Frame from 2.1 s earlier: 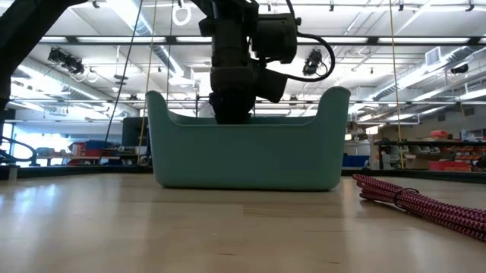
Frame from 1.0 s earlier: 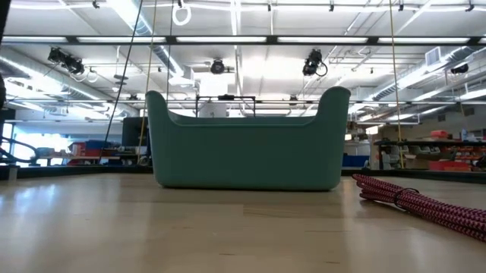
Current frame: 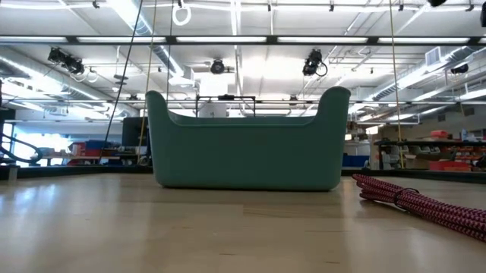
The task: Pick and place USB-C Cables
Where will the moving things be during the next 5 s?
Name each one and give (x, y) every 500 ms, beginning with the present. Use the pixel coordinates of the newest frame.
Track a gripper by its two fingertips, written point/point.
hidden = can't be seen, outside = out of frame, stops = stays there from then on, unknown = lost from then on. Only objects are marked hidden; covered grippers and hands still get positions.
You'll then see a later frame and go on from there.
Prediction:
robot's right gripper: outside (452, 22)/(464, 43) (410, 66)/(435, 95) (450, 139)/outside (458, 162)/outside (404, 174)/(449, 199) (371, 176)/(414, 196) (373, 180)/(417, 197) (364, 175)/(409, 194) (367, 171)/(409, 193) (377, 205)/(420, 222)

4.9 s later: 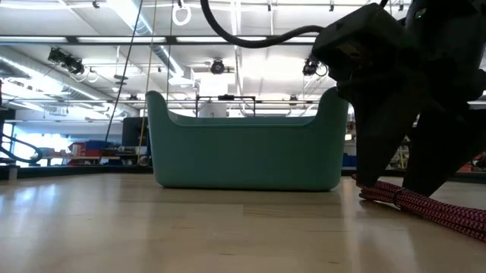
red braided cable bundle: (425, 206) (421, 202) (398, 87) (346, 17) (290, 48) (249, 98) (234, 132) hidden hidden hidden hidden
robot's right gripper: (371, 202)/(416, 221) (426, 224)/(430, 225) (375, 95)/(377, 98) (317, 11)/(317, 13) (268, 40)/(268, 41) (222, 79)/(222, 80) (223, 140)/(223, 141) (220, 142)/(220, 146) (213, 82)/(214, 88) (247, 109)/(249, 111) (254, 123)/(255, 125)

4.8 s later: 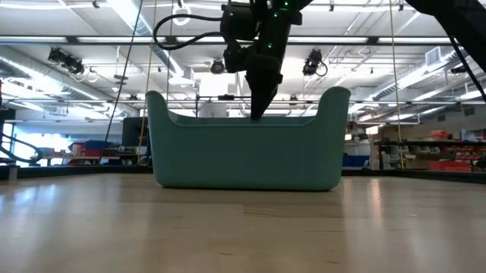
green plastic bin: (248, 148) (248, 148) (248, 147) (268, 145) (255, 147) (257, 147) (257, 147) (262, 147) (272, 147) (279, 147) (279, 147)
robot's right gripper: (253, 117)/(255, 119) (269, 141)/(269, 142) (277, 148)/(277, 148) (285, 147)/(285, 147) (282, 147)/(282, 147) (283, 148)/(281, 147) (286, 147)/(282, 146) (289, 145)/(283, 144) (293, 144)/(286, 143) (277, 117)/(272, 116) (263, 38)/(262, 38)

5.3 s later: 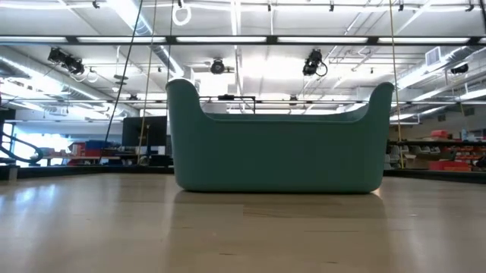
robot's left gripper: outside outside outside outside (80, 21)/(79, 21) outside (150, 5)/(150, 5) stops
robot's right gripper: (305, 2)/(305, 2) outside outside outside outside outside outside outside outside outside (412, 31)/(408, 33)

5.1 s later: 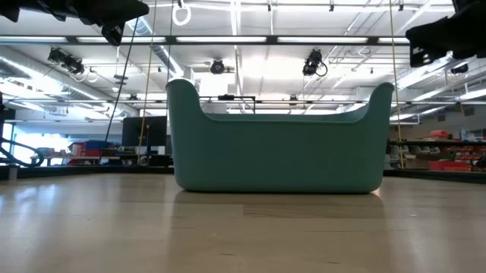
robot's left gripper: (150, 7)/(150, 6) (154, 11)/(154, 10) (174, 18)/(174, 18) (137, 11)/(136, 10) (123, 31)/(122, 30) (124, 63)/(124, 63) stops
robot's right gripper: (411, 35)/(407, 37) (409, 38)/(405, 39) (404, 29)/(401, 31) (405, 28)/(401, 29) (402, 29)/(399, 31) (398, 42)/(395, 44) (396, 60)/(394, 60) (391, 65)/(388, 65) (390, 67)/(387, 68) (388, 68)/(386, 70) (385, 70)/(383, 72)

